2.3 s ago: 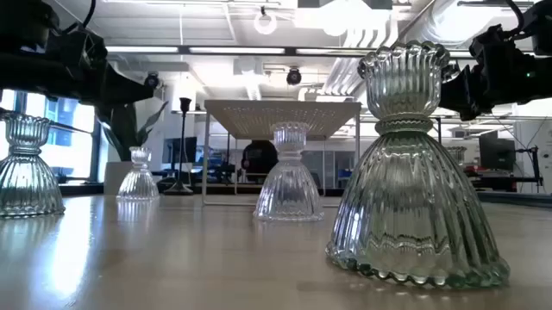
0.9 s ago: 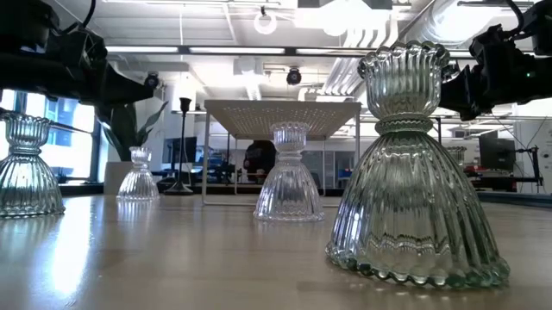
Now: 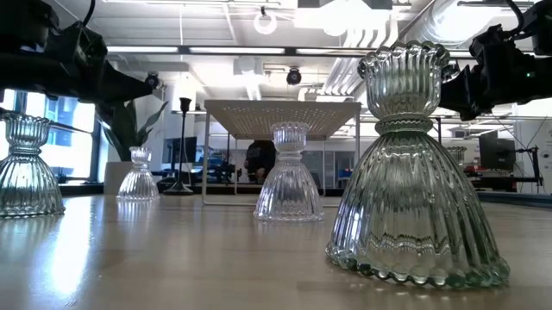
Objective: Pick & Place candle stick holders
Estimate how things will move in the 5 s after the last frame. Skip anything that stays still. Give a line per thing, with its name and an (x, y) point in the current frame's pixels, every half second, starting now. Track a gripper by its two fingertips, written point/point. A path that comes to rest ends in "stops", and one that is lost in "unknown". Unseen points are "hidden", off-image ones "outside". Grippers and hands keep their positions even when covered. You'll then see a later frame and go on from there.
green ribbed glass candle holder: (456, 171) (456, 171) (456, 171) (456, 171) (456, 171) (456, 171) (456, 171) (444, 159) (432, 147) (353, 51) (294, 77)
robot's right gripper: (416, 100)/(416, 100) (415, 95)/(415, 95) (417, 57)/(417, 57) (430, 79)/(430, 79) (455, 112)/(461, 115) (445, 146)/(465, 144) (445, 164)/(465, 163) (441, 166)/(453, 167) (426, 126)/(434, 130) (356, 23)/(361, 30) (293, 62)/(299, 66)

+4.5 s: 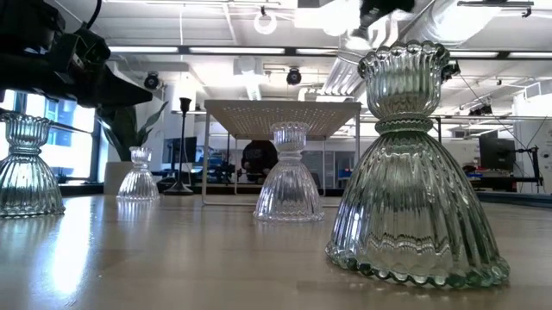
green ribbed glass candle holder: (353, 51) (294, 77) (288, 105) (287, 110) (289, 116) stops
robot's left gripper: (152, 98)/(152, 98) (152, 98)/(152, 98) (152, 98)/(152, 98) (152, 98)/(152, 98) (152, 98)/(152, 98) (152, 98)/(152, 98) (152, 98)/(152, 98) (152, 98)/(152, 98) (152, 98)/(152, 98) (152, 98)/(152, 98) (154, 86)/(154, 86)
robot's right gripper: (356, 23)/(361, 30) (293, 62)/(299, 66) (287, 91)/(293, 95) (283, 96)/(288, 99) (282, 101)/(287, 103) (281, 100)/(286, 103) (281, 100)/(287, 103) (286, 76)/(292, 78) (321, 39)/(322, 40) (366, 81)/(366, 81) (386, 123)/(386, 123)

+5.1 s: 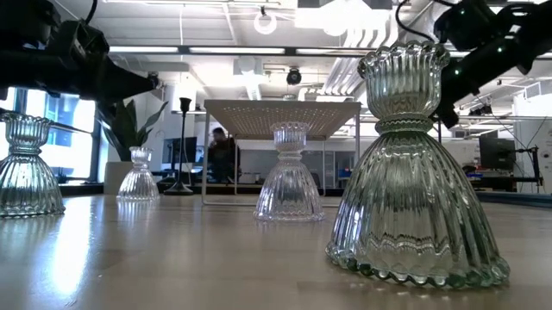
clear ribbed glass candle holder: (139, 174) (139, 174) (139, 174) (139, 174) (139, 174) (139, 174) (139, 174) (142, 173) (172, 105) (229, 78) (246, 101)
robot's left gripper: (154, 87)/(154, 87) (155, 82)/(155, 82) (145, 128)/(151, 122) (142, 140)/(154, 138) (140, 141)/(151, 141) (142, 149)/(151, 149) (142, 161)/(148, 162) (145, 159)/(149, 159) (172, 96)/(175, 92) (227, 55)/(232, 51) (244, 92)/(250, 90)

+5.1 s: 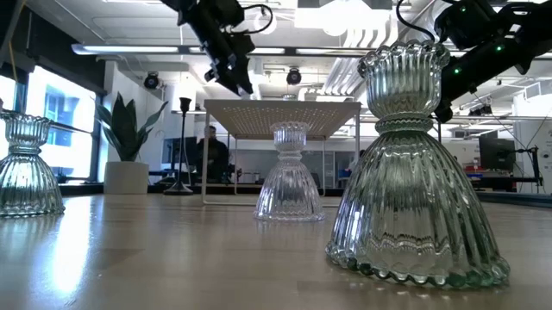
robot's left gripper: (245, 95)/(251, 93) (247, 103)/(253, 100) (247, 105)/(254, 103) (245, 105)/(254, 103) (250, 102)/(258, 99) (253, 66)/(258, 63) (237, 25)/(237, 24) (184, 104)/(184, 104) (180, 112)/(193, 107) (181, 118)/(196, 116) (187, 113)/(194, 112)

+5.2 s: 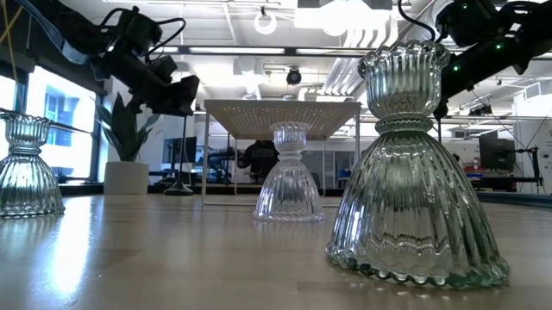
tall black candlestick holder: (183, 146) (181, 146) (181, 146) (181, 146) (183, 146) (185, 146) (186, 146) (188, 115) (195, 50) (258, 51) (280, 61)
robot's left gripper: (188, 113)/(193, 112) (185, 101)/(190, 99) (176, 118)/(187, 116) (174, 121)/(190, 119) (175, 129)/(192, 125) (192, 129)/(204, 126) (196, 127)/(197, 127) (196, 101)/(196, 101) (203, 15)/(203, 14) (273, 29)/(273, 28) (294, 46)/(294, 46)

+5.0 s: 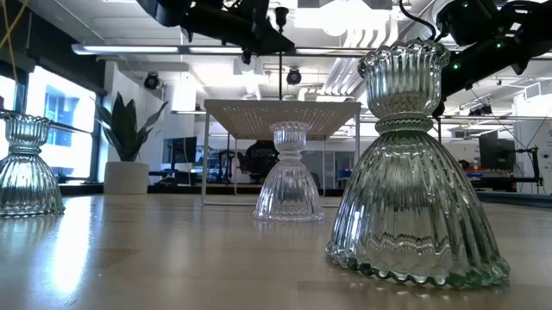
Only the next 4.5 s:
robot's left gripper: (294, 46)/(294, 46) (292, 46)/(295, 43) (258, 31)/(260, 22) (238, 49)/(238, 47) (217, 62)/(217, 62) (207, 78)/(207, 78) stops
robot's right gripper: (380, 113)/(380, 114) (380, 113)/(380, 113) (379, 112)/(379, 112) (339, 82)/(339, 82) (330, 84)/(330, 84) (312, 63)/(319, 70) (296, 65)/(307, 74) (292, 55)/(306, 66) (274, 47)/(289, 57) (268, 44)/(272, 47)

